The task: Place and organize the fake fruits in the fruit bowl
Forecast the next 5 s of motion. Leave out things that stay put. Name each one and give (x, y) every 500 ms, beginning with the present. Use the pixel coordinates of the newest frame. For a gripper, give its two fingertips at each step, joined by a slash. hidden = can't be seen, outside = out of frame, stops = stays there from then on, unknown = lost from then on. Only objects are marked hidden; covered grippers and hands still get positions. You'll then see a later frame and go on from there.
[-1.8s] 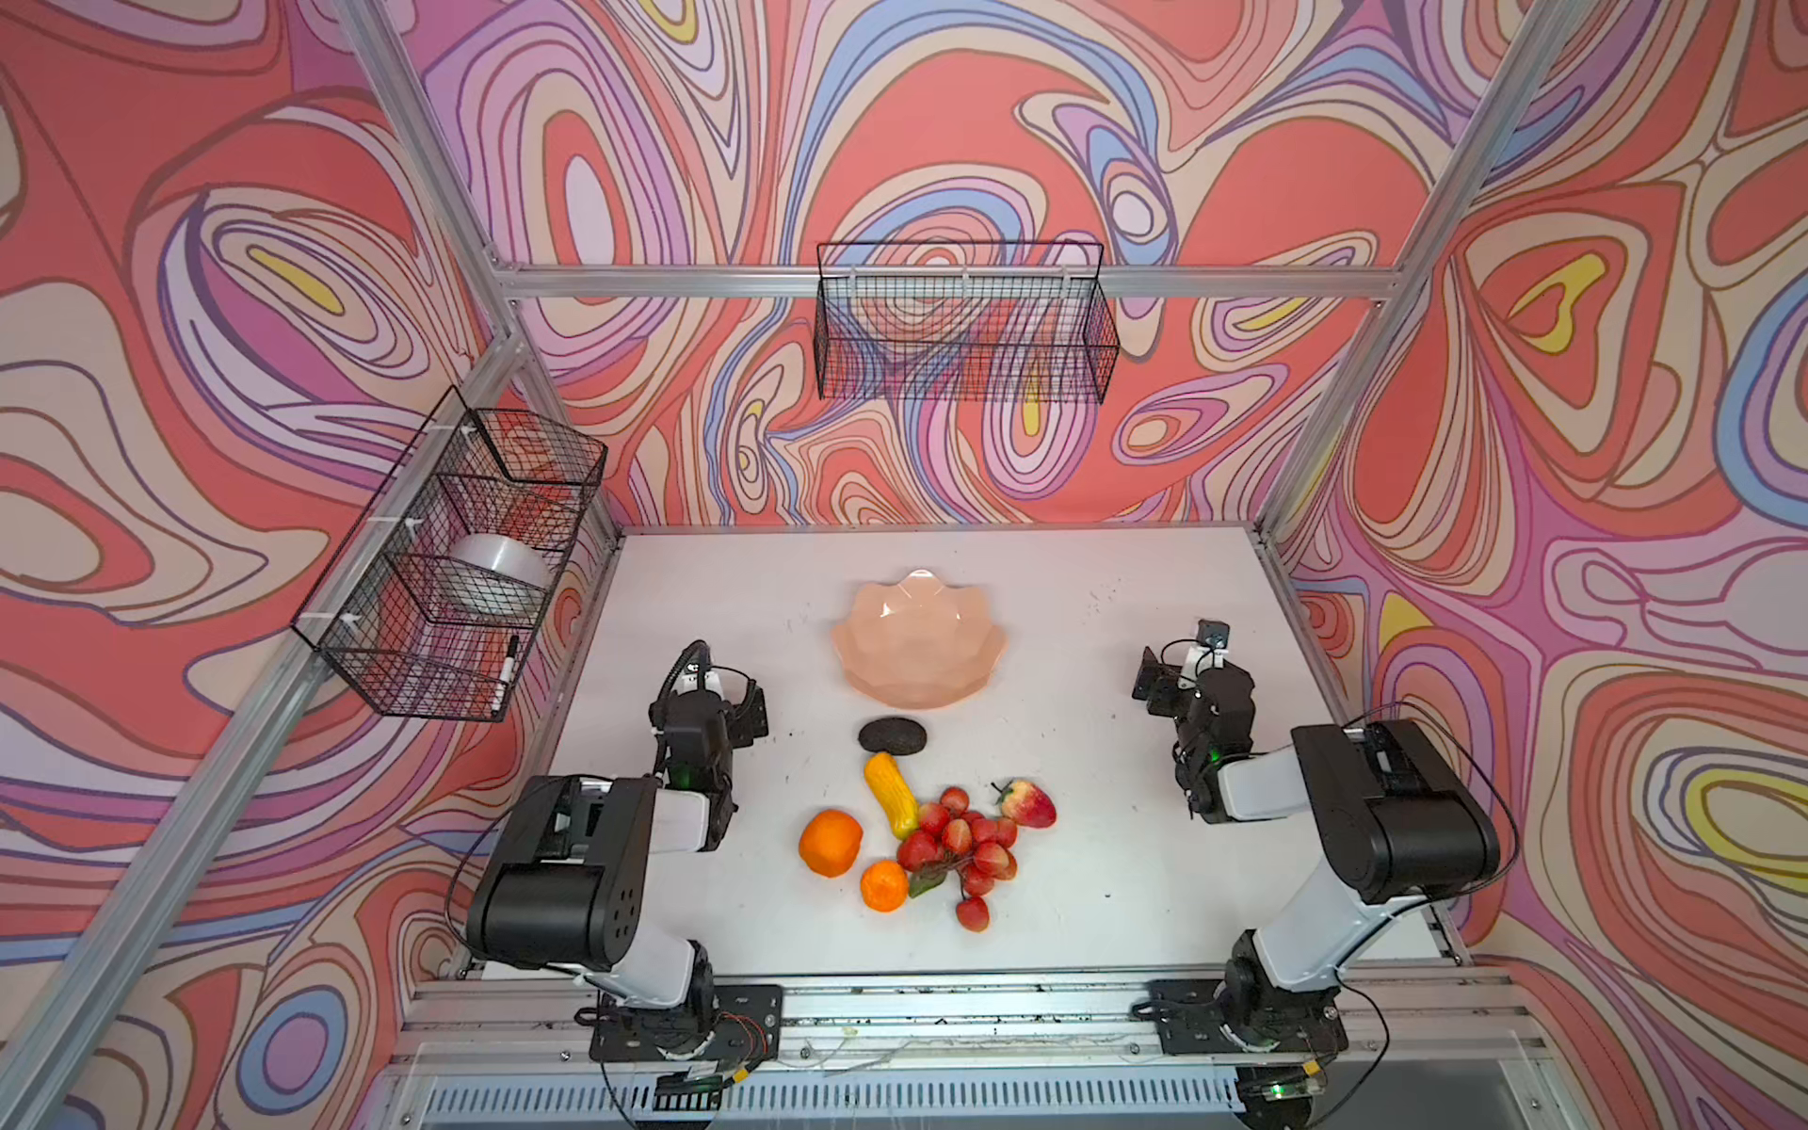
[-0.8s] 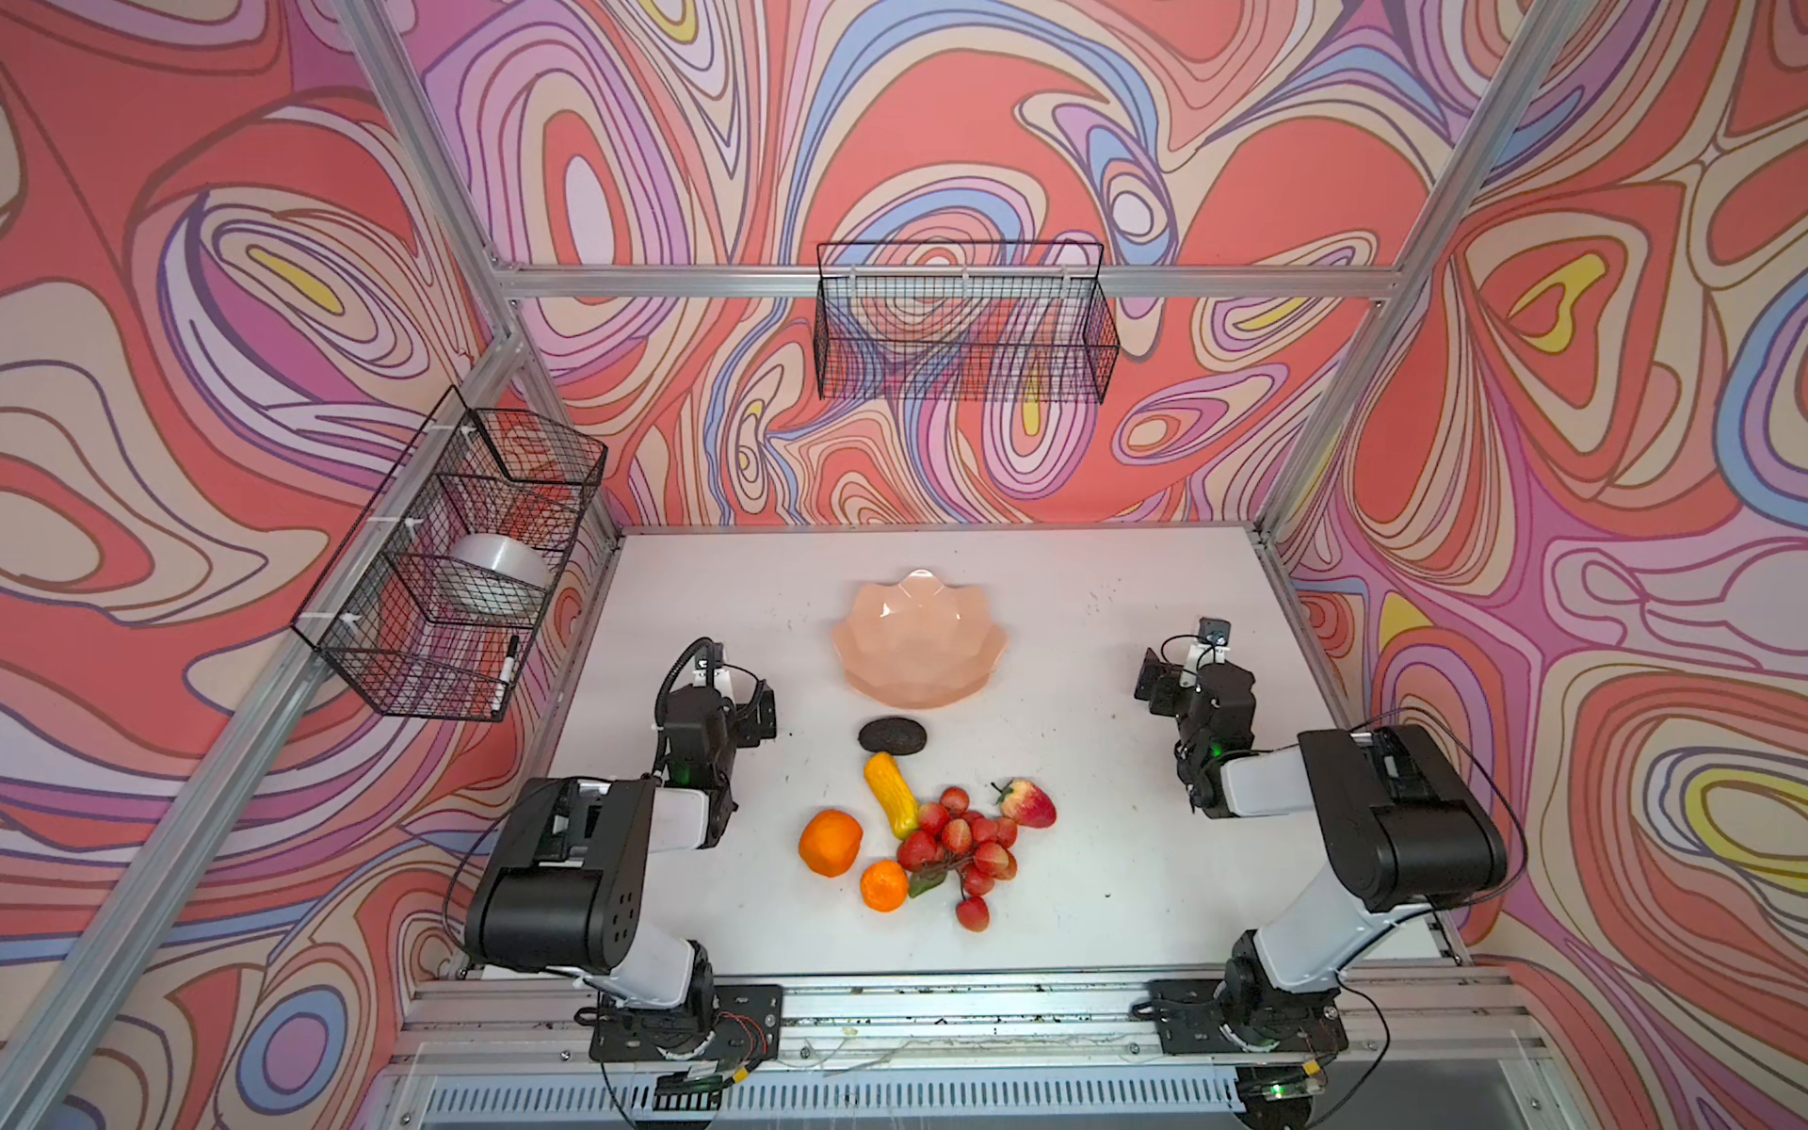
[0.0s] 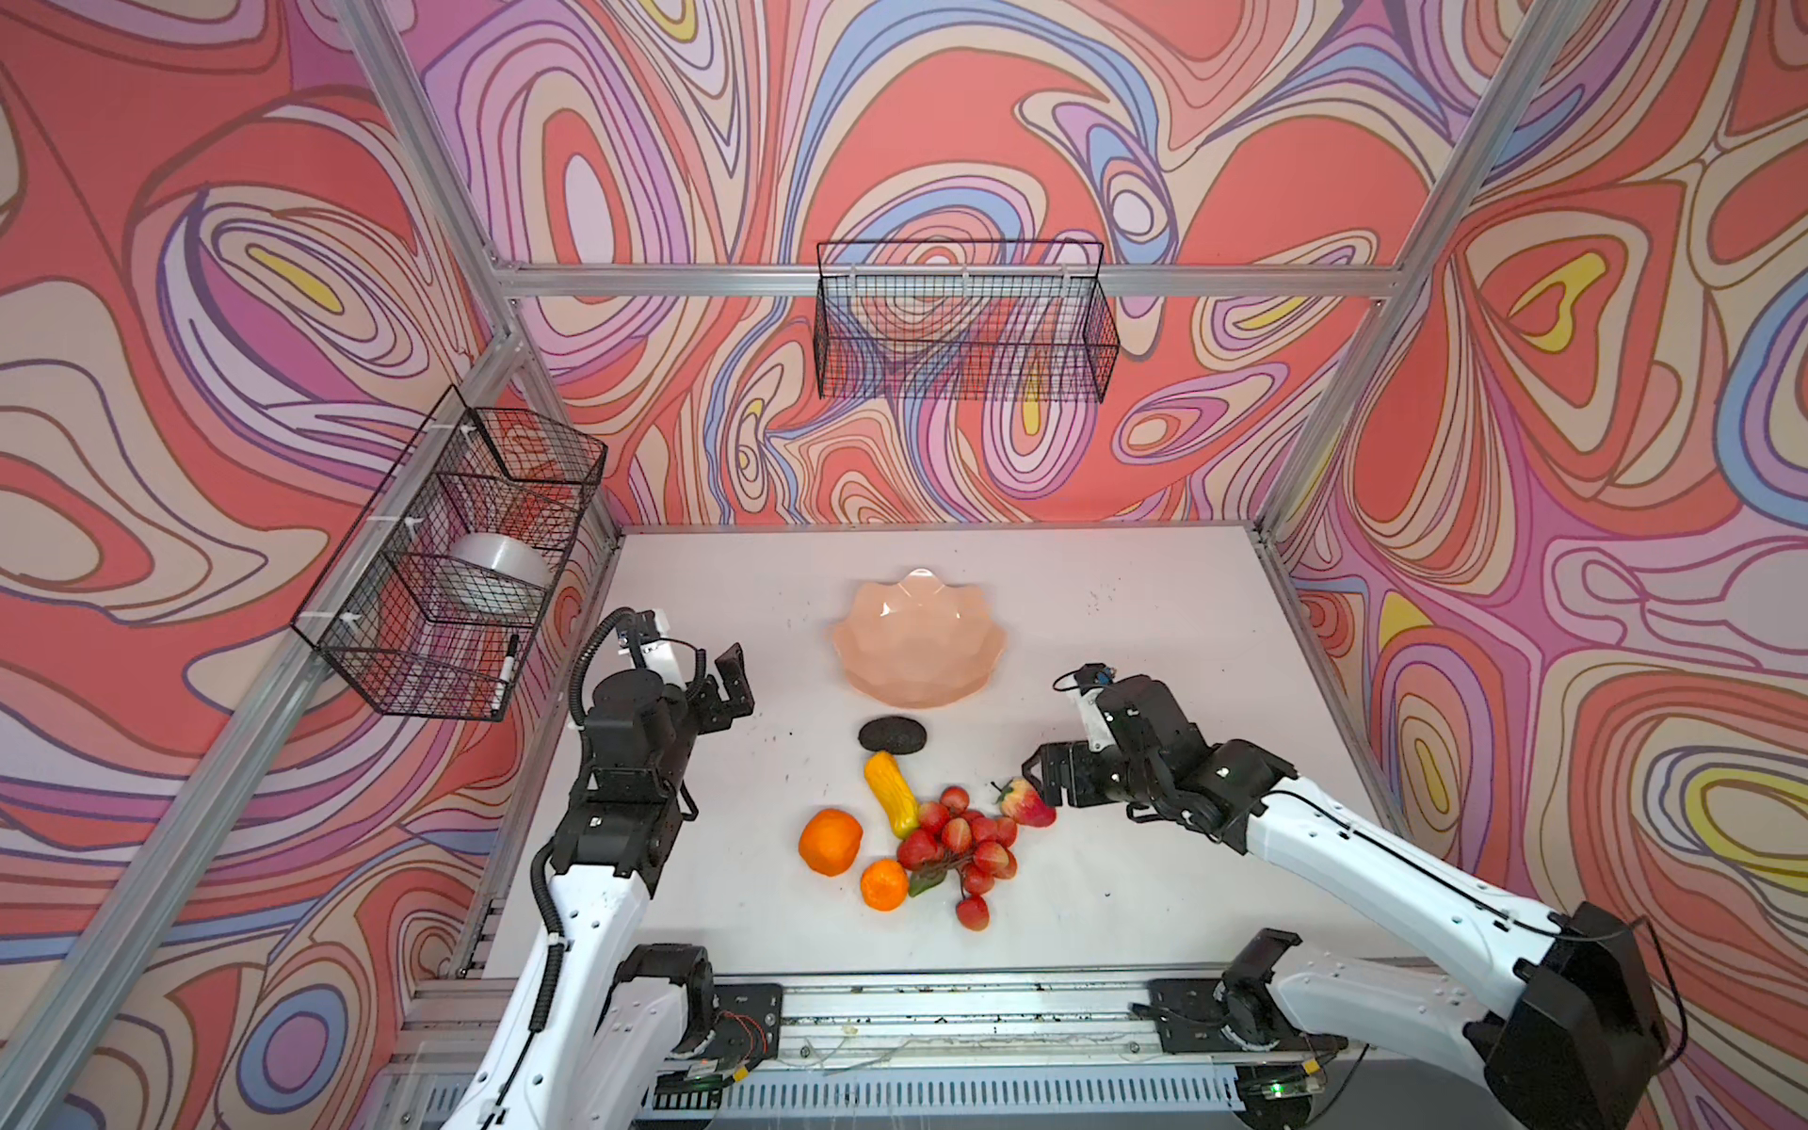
red strawberry: (1025, 802) (1025, 802) (1036, 808) hidden (924, 650) stops
large orange: (831, 842) (831, 842) (831, 842) (831, 842) (831, 842) (831, 842) (831, 842) (831, 842) (836, 828) hidden (893, 653)
robot's left gripper: (659, 665)/(737, 650) (664, 665)/(740, 650) (665, 664)/(742, 650) (673, 665)/(747, 650) (678, 695)/(750, 675) (736, 768)/(797, 747) (782, 828)/(848, 820) (803, 845)/(870, 840) (815, 846)/(860, 844) (852, 694)/(896, 696) (870, 660)/(910, 662)
robot's right gripper: (1026, 770)/(1084, 763) (1022, 819)/(1084, 807) (1001, 804)/(1056, 790) (1030, 766)/(1062, 761) (898, 624)/(927, 615) (902, 638)/(928, 630) (888, 641)/(933, 630) (962, 616)/(1018, 614) (1039, 678)/(1099, 683) (1049, 680)/(1110, 685) (1082, 693)/(1144, 699)

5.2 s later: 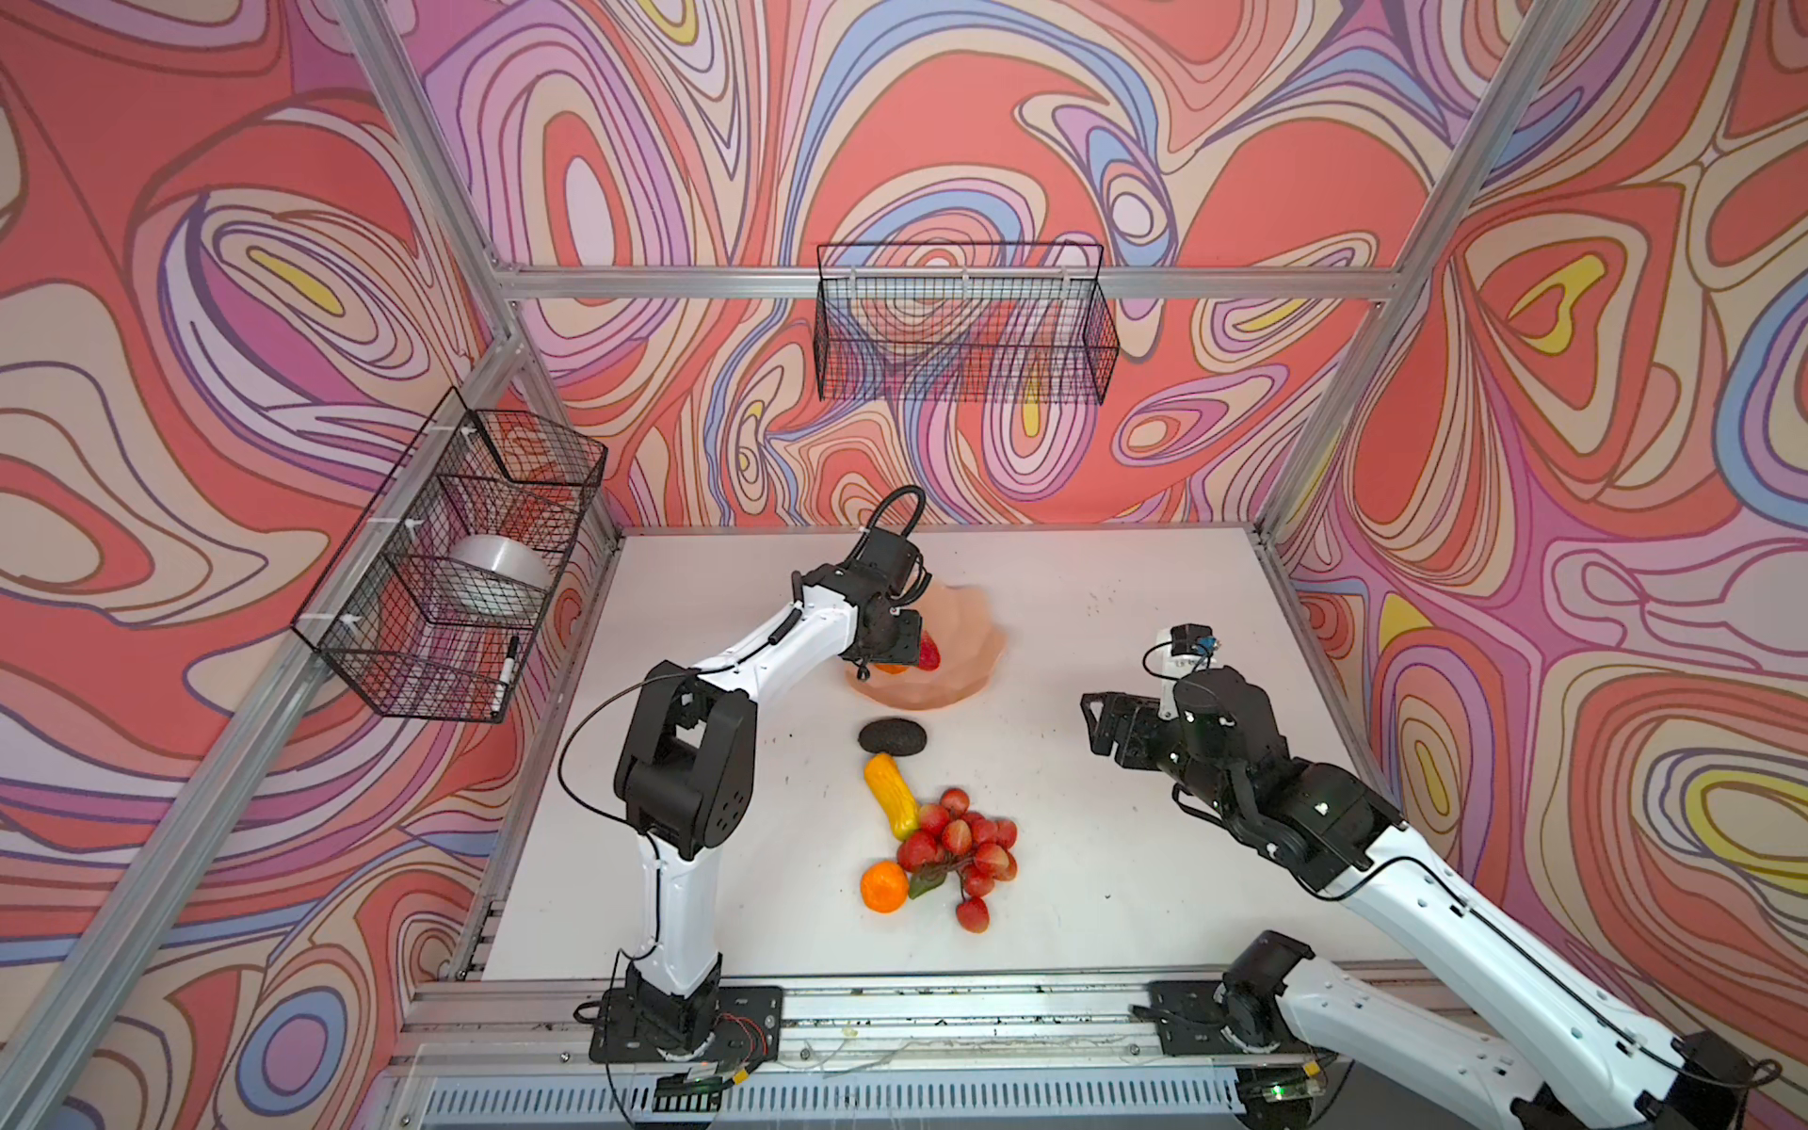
red strawberry: (921, 647) (932, 633) (941, 616) stops
long yellow fruit: (893, 794) (893, 794) (893, 794) (893, 794) (893, 796) (881, 765) (934, 645) (954, 649) stops
robot's left gripper: (875, 646)/(913, 648) (865, 651)/(918, 653) (779, 619)/(844, 609) (683, 775)/(751, 743) (680, 815)/(744, 774) (685, 816)/(749, 776) (726, 808)/(787, 780) (791, 828)/(845, 813) (831, 856)/(886, 851) (847, 871)/(904, 873) (861, 877)/(901, 878)
robot's right gripper: (1085, 698)/(1147, 705) (1084, 702)/(1146, 709) (988, 715)/(1040, 706) (895, 786)/(940, 766) (862, 791)/(901, 772) (863, 776)/(887, 765) (915, 615)/(939, 614) (935, 631)/(958, 634) (933, 621)/(970, 629) (980, 591)/(1030, 604) (1032, 614)/(1087, 631)

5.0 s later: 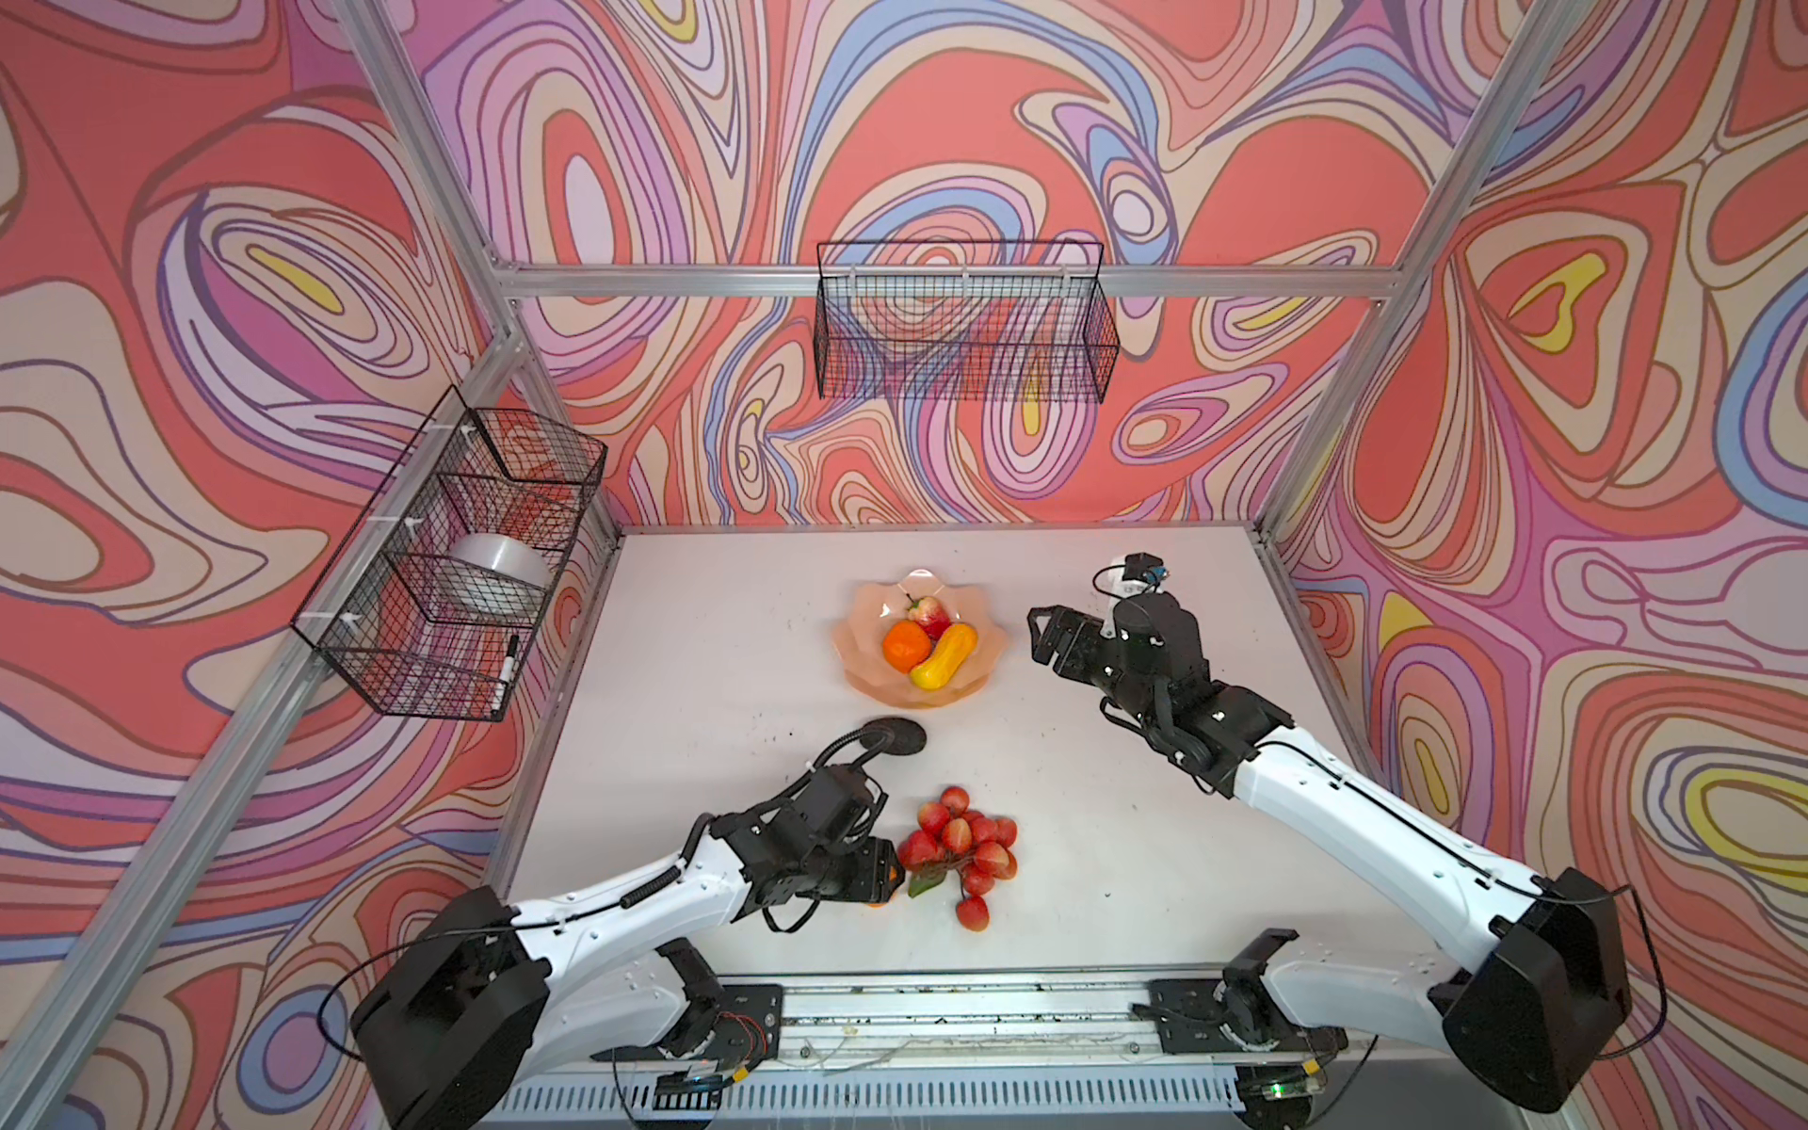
small orange: (879, 881) (859, 856) hidden (881, 664) stops
dark avocado: (893, 734) (893, 734) (893, 734) (893, 734) (893, 734) (893, 734) (892, 735) (885, 739) (867, 744) (857, 747) (853, 719)
robot's left gripper: (861, 877)/(901, 878) (829, 790)/(864, 793) (860, 658)/(894, 660) (871, 643)/(903, 644) (866, 654)/(910, 653) (799, 614)/(861, 610) (702, 720)/(774, 704) (697, 730)/(771, 713) (690, 737)/(765, 719) (680, 742)/(756, 723) (674, 747)/(751, 729)
robot's right gripper: (1032, 614)/(1087, 631) (1044, 638)/(1100, 656) (1093, 679)/(1150, 699) (1115, 693)/(1177, 713) (1100, 696)/(1159, 709) (970, 733)/(1019, 719) (899, 749)/(942, 727) (877, 746)/(919, 724) (851, 764)/(891, 739) (843, 749)/(865, 736) (841, 722)/(864, 710)

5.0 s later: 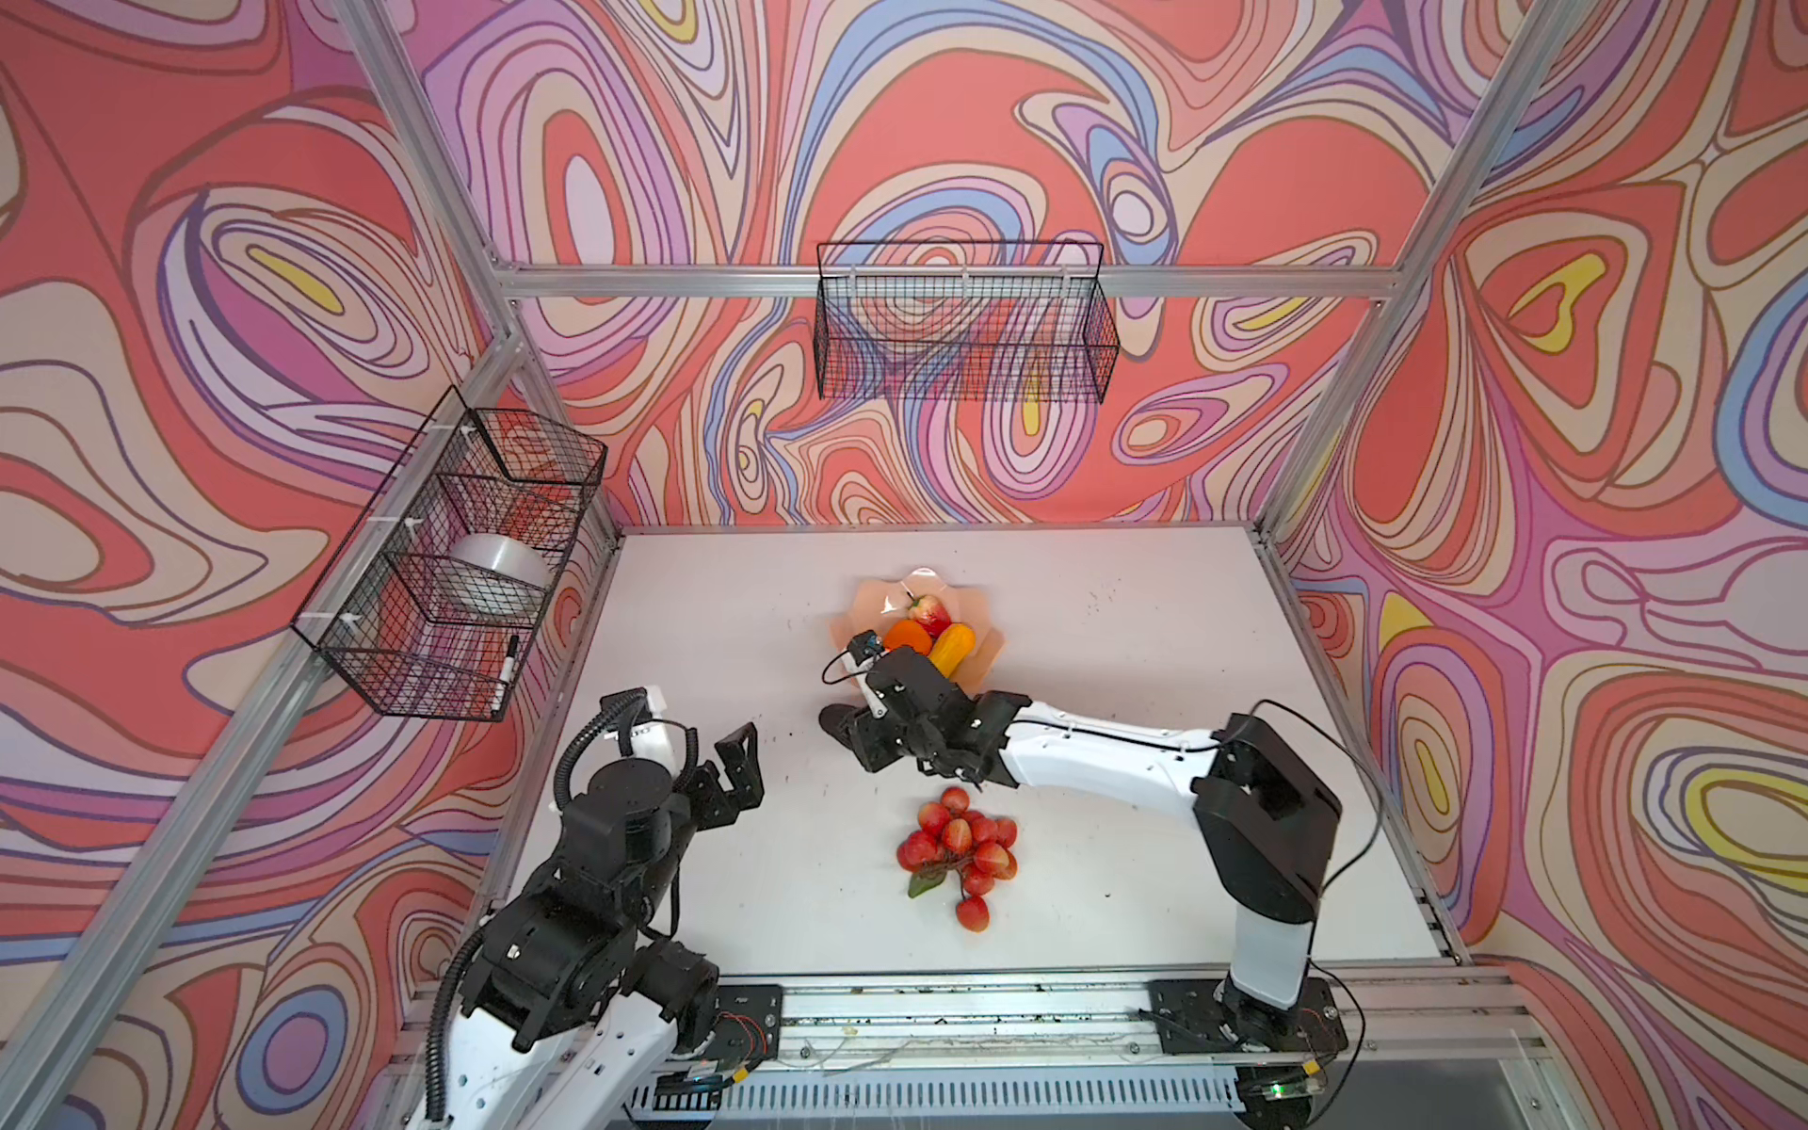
dark avocado: (850, 726) (886, 626) (917, 617) (966, 621) (968, 626) (958, 638) (952, 656) stops
robot's left gripper: (674, 747)/(752, 729) (690, 748)/(766, 734) (720, 751)/(792, 739) (755, 770)/(818, 760) (779, 776)/(834, 766) (792, 781)/(843, 770) (809, 796)/(855, 785) (863, 849)/(910, 857) (898, 867)/(947, 880) (907, 876)/(959, 891) (922, 891)/(943, 897)
robot's right gripper: (841, 731)/(864, 719) (881, 633)/(905, 626) (892, 598)/(915, 592) (954, 622)/(977, 619) (960, 626)/(983, 626) (941, 633)/(964, 635) (931, 634)/(969, 638) (974, 601)/(1021, 604) (1023, 670)/(1081, 673) (1040, 681)/(1099, 683) (1048, 683)/(1109, 686)

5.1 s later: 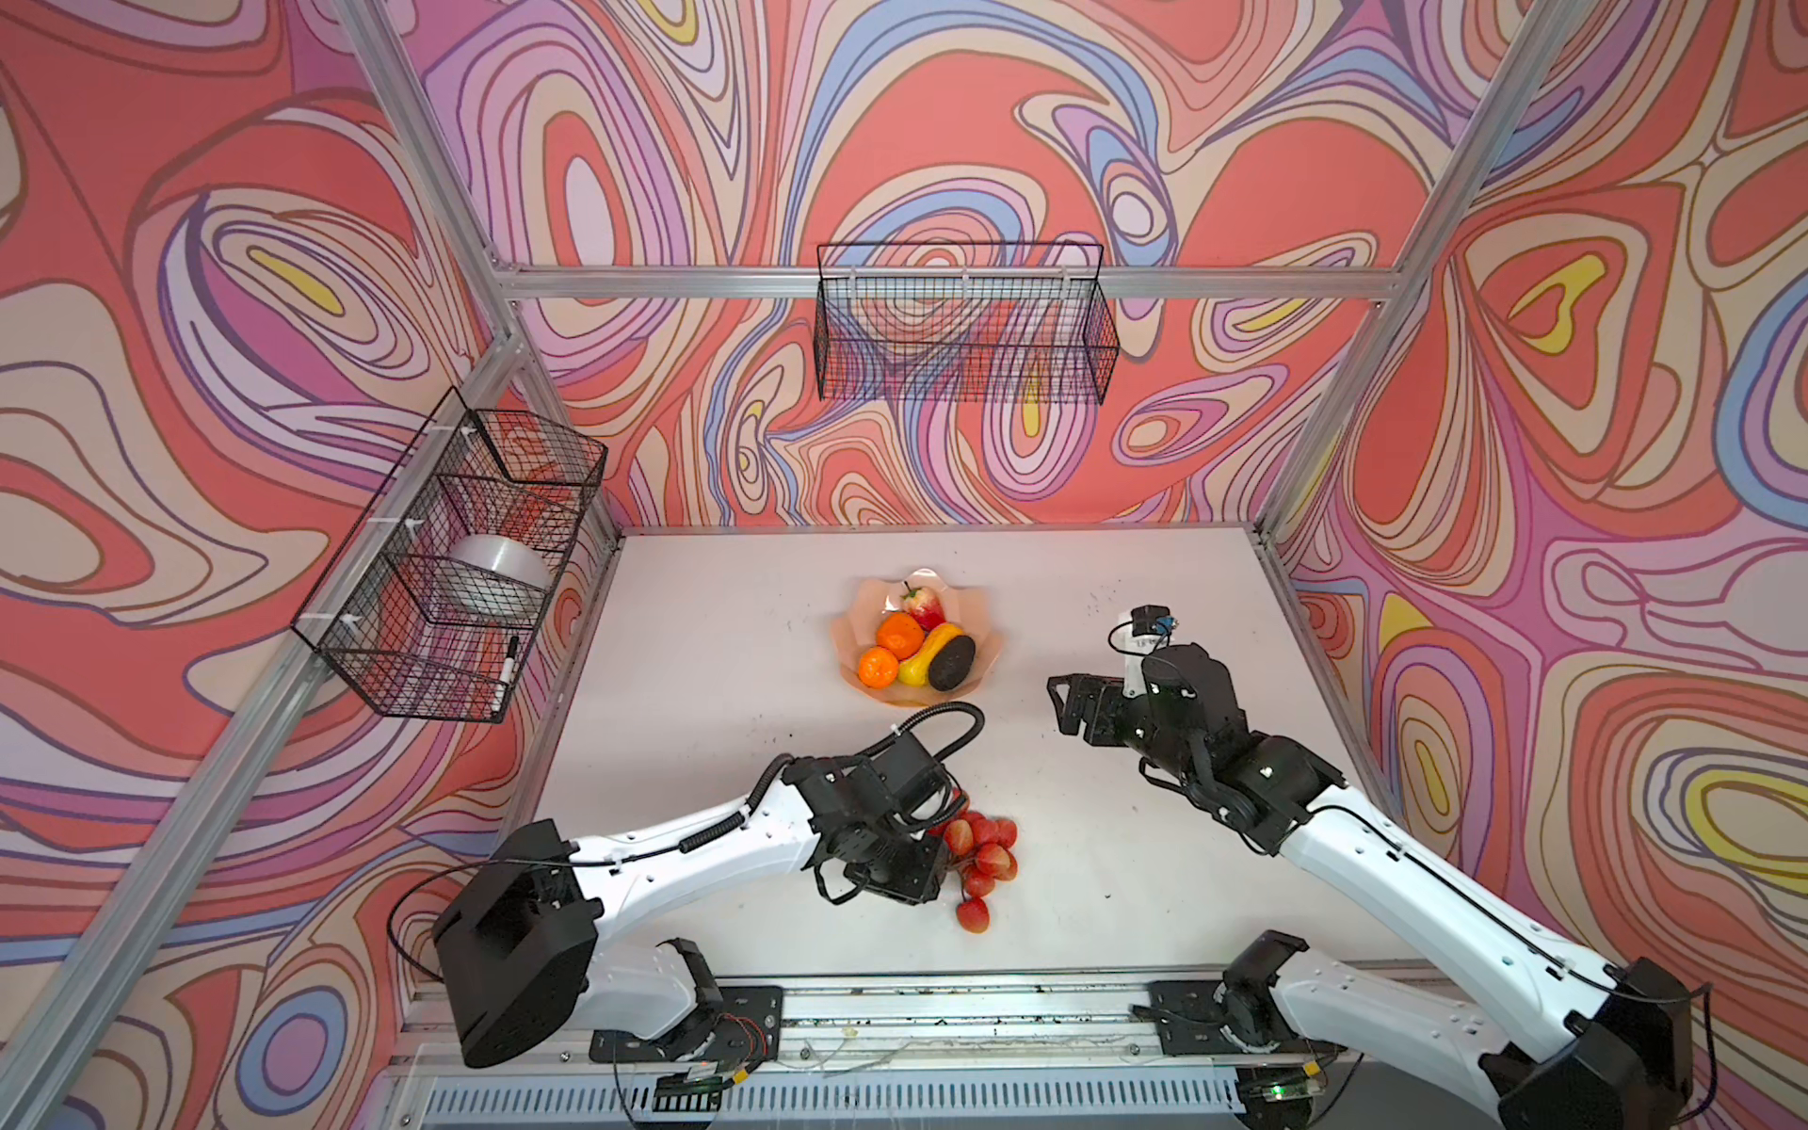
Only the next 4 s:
red fruit bunch with leaf: (958, 853) (956, 834) (943, 748) (925, 619) stops
robot's left gripper: (929, 893)/(935, 894) (925, 883)/(928, 884) (905, 782)/(908, 783) (909, 647)/(912, 648) (912, 650)/(914, 651) (886, 656)/(940, 658) (783, 645)/(854, 645) (663, 726)/(737, 715) (674, 688)/(743, 678)
robot's right gripper: (1050, 683)/(1111, 686) (1051, 684)/(1111, 689) (1054, 685)/(1114, 691) (1075, 692)/(1137, 699) (1077, 694)/(1140, 701) (1075, 686)/(1142, 693) (1118, 645)/(1187, 656) (1163, 677)/(1226, 692) (1156, 655)/(1218, 665)

